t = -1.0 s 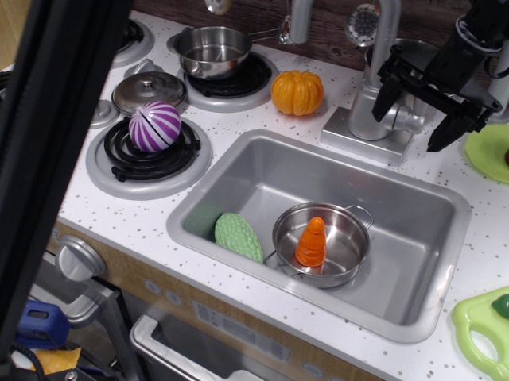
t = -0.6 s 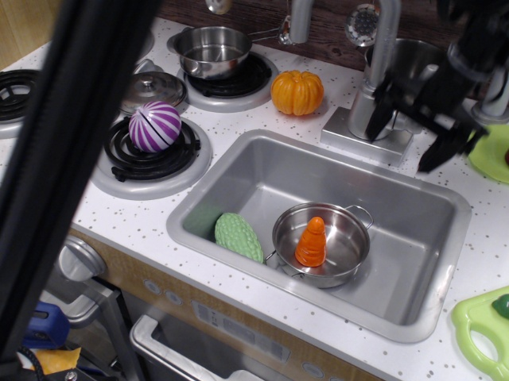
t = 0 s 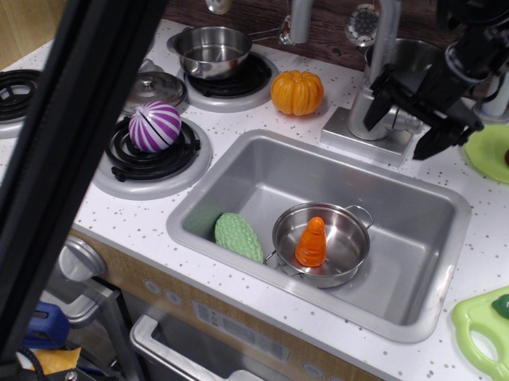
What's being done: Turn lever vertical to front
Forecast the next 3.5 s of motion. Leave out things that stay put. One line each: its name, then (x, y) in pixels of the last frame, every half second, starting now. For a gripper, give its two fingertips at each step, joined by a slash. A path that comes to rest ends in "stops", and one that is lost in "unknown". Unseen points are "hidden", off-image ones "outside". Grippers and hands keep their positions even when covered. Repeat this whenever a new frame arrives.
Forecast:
silver faucet lever: (421, 99) (421, 99) (421, 99) (421, 100) (420, 102) (416, 113) (411, 129) (407, 141)
black robot gripper: (368, 129)/(416, 159) (386, 103)/(434, 135) (391, 84)/(438, 117) (405, 61)/(447, 92) (413, 75)/(444, 91) (409, 100)/(436, 109) (404, 138)/(423, 144) (400, 170)/(411, 174)

